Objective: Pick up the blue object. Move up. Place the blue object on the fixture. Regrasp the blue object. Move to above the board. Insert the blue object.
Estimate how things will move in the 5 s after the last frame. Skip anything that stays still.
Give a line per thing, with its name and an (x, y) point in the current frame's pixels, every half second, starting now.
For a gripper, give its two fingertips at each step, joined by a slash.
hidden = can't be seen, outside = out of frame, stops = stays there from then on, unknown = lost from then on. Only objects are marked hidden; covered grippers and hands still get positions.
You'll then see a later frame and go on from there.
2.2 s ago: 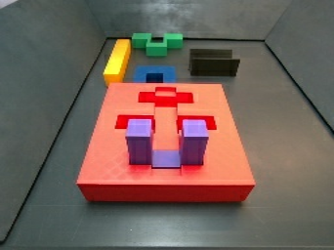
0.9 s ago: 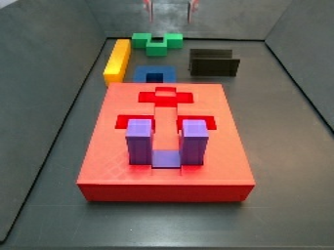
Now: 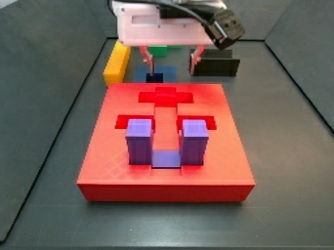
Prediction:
blue U-shaped block: (154, 79) (154, 79) (154, 79) (153, 79) (156, 76) (157, 75) (159, 69) (162, 59) (179, 53) (192, 39) (214, 28)
gripper: (190, 73)/(153, 74) (188, 85)/(153, 86) (187, 89)/(151, 90) (177, 89)/(161, 90) (180, 85)/(164, 86) (179, 82)/(164, 83) (184, 77)/(168, 78) (185, 64)/(168, 65) (200, 60)/(184, 62) (219, 38)/(202, 38) (241, 23)/(223, 25)

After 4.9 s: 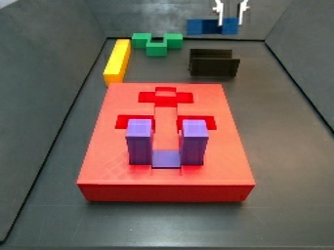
blue U-shaped block: (212, 27) (220, 33) (215, 39) (217, 46) (217, 55) stops
gripper: (239, 23)/(220, 24) (244, 26)/(228, 28) (238, 30)/(223, 29) (241, 37)/(226, 38) (241, 48)/(226, 48) (255, 37)/(221, 40) (258, 21)/(222, 26) (261, 23)/(224, 23) (263, 25)/(226, 21) (264, 21)/(227, 19) (261, 21)/(225, 23)

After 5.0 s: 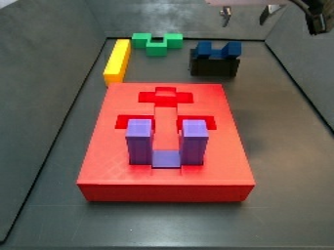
blue U-shaped block: (217, 55) (217, 55) (217, 55) (218, 55) (219, 55) (219, 54) (220, 51) (226, 20) hidden hidden hidden
gripper: (261, 21)/(225, 23) (261, 29)/(225, 31) (254, 43)/(220, 45) (251, 51)/(218, 53) (242, 51)/(227, 51) (244, 52)/(229, 52) (245, 51)/(230, 51) (256, 13)/(239, 13) outside outside outside

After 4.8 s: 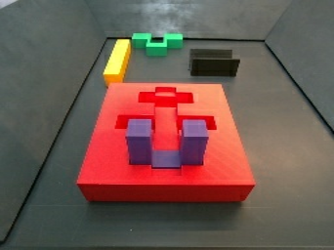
blue U-shaped block: hidden hidden (150, 0) (162, 24) (175, 49) (182, 69) (171, 70) (170, 72) (170, 72) (168, 73) (166, 74)
gripper: outside outside outside outside (222, 37)/(198, 38) (217, 49)/(195, 50) (199, 54)/(177, 54) (204, 55)/(181, 56) (202, 55)/(180, 55) (201, 57)/(179, 58) (200, 58)/(177, 58)

